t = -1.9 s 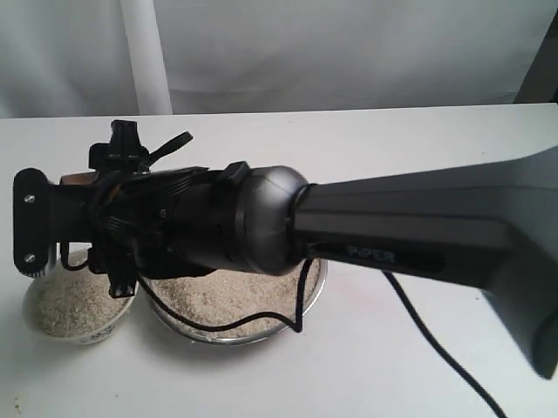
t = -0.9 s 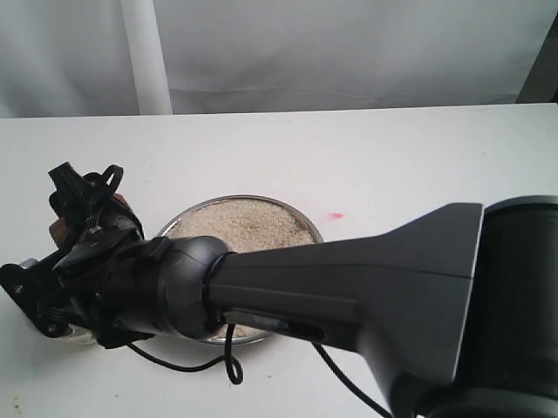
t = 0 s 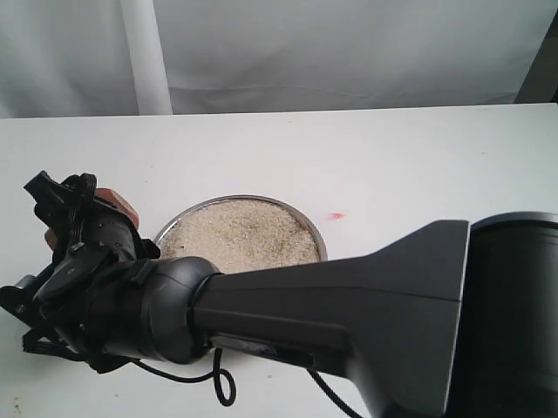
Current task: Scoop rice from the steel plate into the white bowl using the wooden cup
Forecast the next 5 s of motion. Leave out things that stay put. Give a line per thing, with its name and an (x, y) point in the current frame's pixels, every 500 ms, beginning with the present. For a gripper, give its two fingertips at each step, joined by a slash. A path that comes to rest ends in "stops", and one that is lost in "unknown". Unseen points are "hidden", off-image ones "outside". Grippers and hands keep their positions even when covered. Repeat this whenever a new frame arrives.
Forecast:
wooden cup: (94, 223) (91, 221) (77, 223) (62, 225) (82, 208) (85, 186) (99, 162) (215, 94) (366, 81) (405, 139) (406, 185)
robot's right gripper: (122, 233)/(73, 190) (116, 232)/(63, 192) (109, 225)/(46, 193) (105, 230)/(53, 188) (71, 217)/(103, 157) (63, 219)/(107, 168) (69, 198)/(112, 146) (179, 123)/(230, 77) (313, 84)/(385, 52) (352, 157)/(417, 133) (369, 192)/(428, 174)

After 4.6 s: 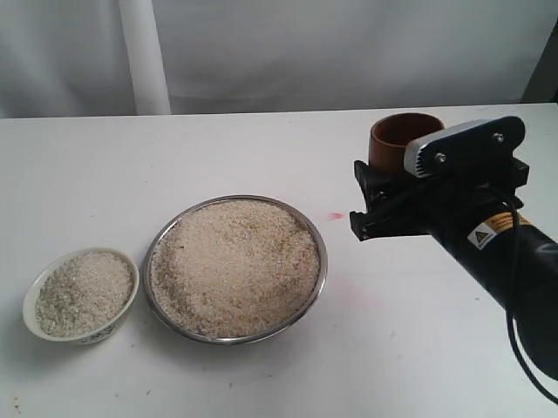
wooden cup: (406, 153) (406, 192) (406, 216) (405, 239) (405, 247) hidden (418, 263) stops
robot's right gripper: (358, 167)/(421, 144) (368, 203)/(425, 184) (381, 220)/(436, 204) (373, 256)/(423, 236) (370, 262)/(420, 241) (366, 252)/(424, 229) (389, 185)/(461, 164) (479, 161)/(479, 161) (482, 156)/(482, 156) (511, 187)/(511, 187) outside

